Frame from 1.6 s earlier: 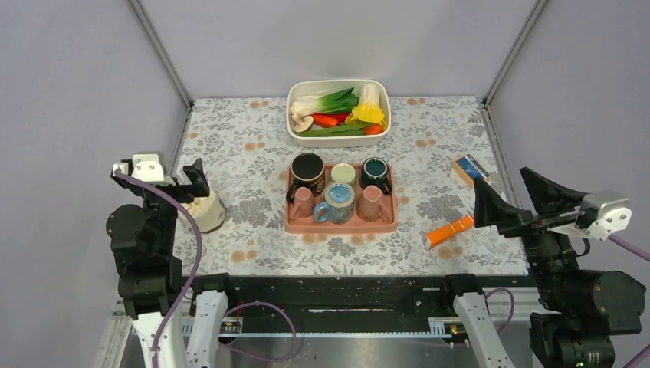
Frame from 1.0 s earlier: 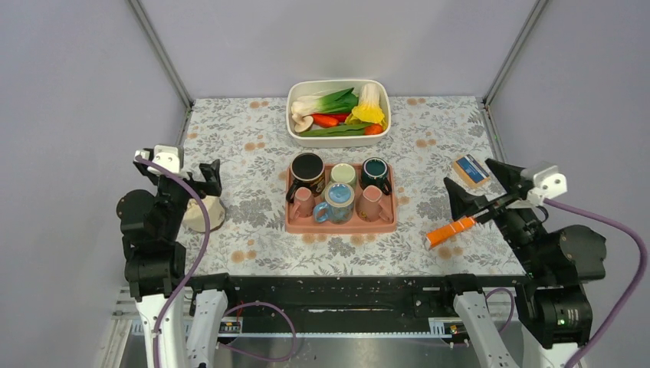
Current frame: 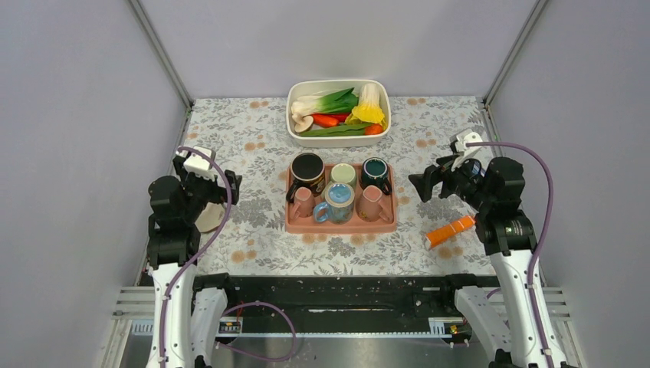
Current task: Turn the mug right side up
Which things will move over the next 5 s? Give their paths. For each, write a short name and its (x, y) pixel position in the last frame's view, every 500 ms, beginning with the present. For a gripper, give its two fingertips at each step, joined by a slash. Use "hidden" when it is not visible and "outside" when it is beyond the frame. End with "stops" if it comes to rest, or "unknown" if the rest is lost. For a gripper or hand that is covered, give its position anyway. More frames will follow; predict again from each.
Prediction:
pink patterned mug: (372, 203) (372, 203) (372, 203) (371, 203) (370, 203) (371, 201) (373, 196) (375, 190) (378, 181) (377, 166) (374, 148)
robot's left gripper: (209, 166)/(241, 175) (211, 166)/(242, 175) (212, 166)/(243, 176) (213, 167)/(243, 177) (213, 167)/(243, 177) (214, 168)/(244, 177) (214, 168)/(244, 178) (216, 168)/(246, 178) (220, 168)/(249, 180) (226, 168)/(253, 182) (262, 138)/(284, 160)
robot's right gripper: (410, 175)/(436, 160) (400, 190)/(422, 174) (384, 207)/(401, 188) (378, 217)/(391, 201) (378, 218)/(389, 205) (379, 216)/(386, 208) (381, 214)/(384, 211) (387, 206)/(390, 203) (391, 196)/(394, 192) (387, 180)/(391, 175) (380, 166)/(384, 162)

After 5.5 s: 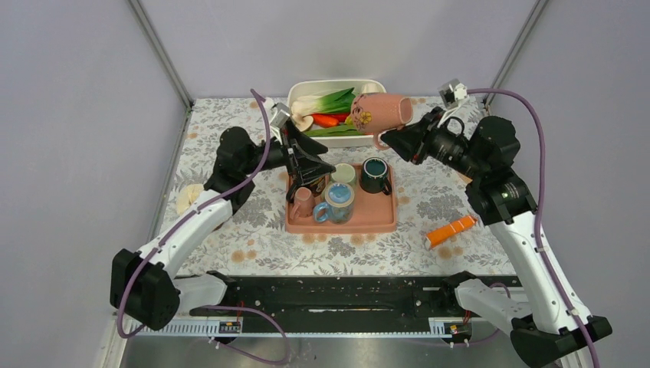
pink patterned mug: (381, 114) (367, 112) (363, 116) (353, 123) (346, 128) (346, 130) (344, 128) (333, 121) (315, 113) (281, 104) (263, 111)
robot's left gripper: (328, 149)/(335, 166) (343, 153)/(340, 168) (350, 159)/(348, 171) (352, 159)/(350, 168) (353, 160)/(351, 166) (352, 162)/(352, 163) (352, 162)/(352, 163) (348, 159)/(348, 160) (321, 140)/(321, 141) (290, 130)/(291, 130) (273, 134)/(274, 133)
robot's right gripper: (382, 135)/(385, 132) (366, 131)/(367, 130) (362, 135)/(362, 134) (348, 142)/(348, 142) (345, 147)/(345, 146) (344, 151)/(344, 149) (344, 153)/(346, 149) (354, 152)/(360, 140) (362, 166)/(373, 148) (364, 180)/(377, 160) (365, 184)/(378, 163)

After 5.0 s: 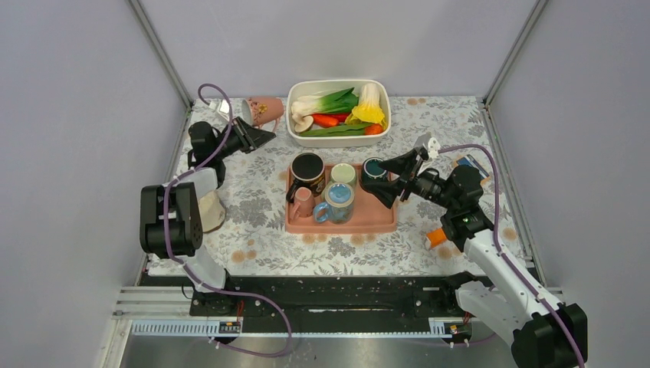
robot's left gripper: (273, 134)/(275, 133) (264, 140)/(266, 138) (263, 142)/(266, 141) (267, 131)/(271, 130) (263, 132)/(266, 132) (253, 133)/(259, 133) (246, 141)/(265, 139) (242, 131)/(269, 130) (251, 150)/(276, 158) (255, 160)/(278, 170) (256, 159)/(279, 169)
robot's right gripper: (365, 184)/(378, 163) (366, 184)/(381, 163) (368, 184)/(383, 163) (371, 184)/(386, 162) (371, 184)/(387, 162) (372, 184)/(388, 162) (373, 182)/(391, 161) (384, 180)/(403, 160) (386, 190)/(401, 171) (379, 192)/(391, 175) (381, 189)/(390, 178)

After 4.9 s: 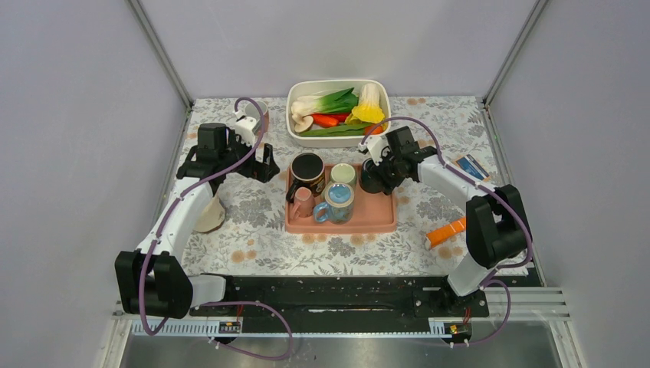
dark green mug: (374, 176) (371, 176) (375, 162) (378, 142) (371, 120) (366, 114) (359, 118) (350, 122) (343, 123) stops
robot's left gripper: (256, 159)/(279, 169) (257, 159)/(279, 169) (258, 159)/(280, 169) (264, 146)/(286, 161) (317, 136)/(330, 155) (337, 152)/(341, 163) (348, 153)/(348, 164) (349, 152)/(348, 163) (350, 156)/(349, 162) stops
robot's right gripper: (381, 189)/(390, 176) (384, 185)/(386, 183) (388, 181)/(390, 178) (392, 156)/(396, 153) (377, 142)/(380, 140) (365, 136)/(366, 136) (363, 137)/(364, 136) (350, 145)/(351, 144) (343, 146)/(343, 145) stops

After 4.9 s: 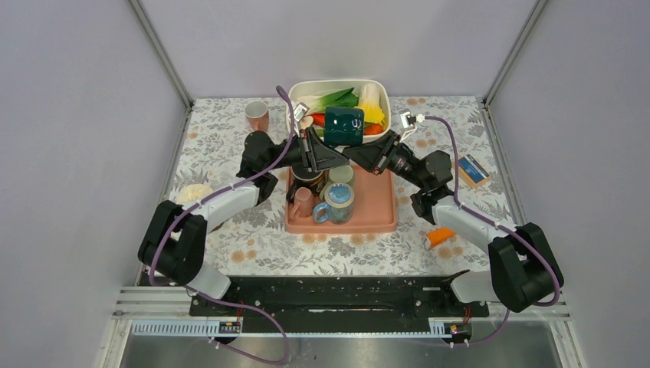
dark green mug: (344, 127) (318, 117) (292, 106) (275, 118) (260, 136) (256, 146) (254, 151) (255, 155) stops
robot's left gripper: (349, 158)/(349, 159) (342, 155)/(342, 156) (307, 135)/(308, 135) (273, 138)/(274, 137) (264, 160)/(266, 160) (259, 170)/(261, 169) (254, 173)/(257, 173) (251, 178)/(254, 178) (244, 173)/(248, 173) (245, 179)/(249, 179) (241, 173)/(255, 173)
robot's right gripper: (343, 150)/(343, 149) (345, 152)/(349, 146) (362, 154)/(370, 143) (364, 169)/(372, 156) (365, 171)/(373, 158) (366, 172)/(375, 158) (368, 172)/(378, 156) (372, 172)/(387, 152) stops

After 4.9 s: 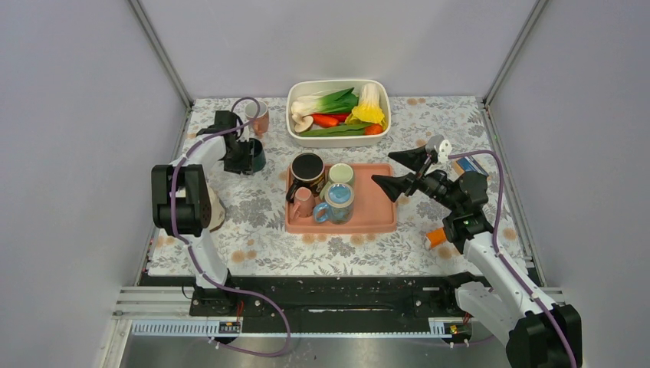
robot's left gripper: (241, 173)/(253, 173) (234, 160)/(260, 161) (259, 170)/(282, 180) (278, 181)/(297, 199) (309, 193)/(321, 217) (321, 201)/(329, 227) (321, 200)/(329, 227) (320, 204)/(327, 230) (314, 199)/(322, 221) (317, 201)/(324, 223) (322, 204)/(328, 227)

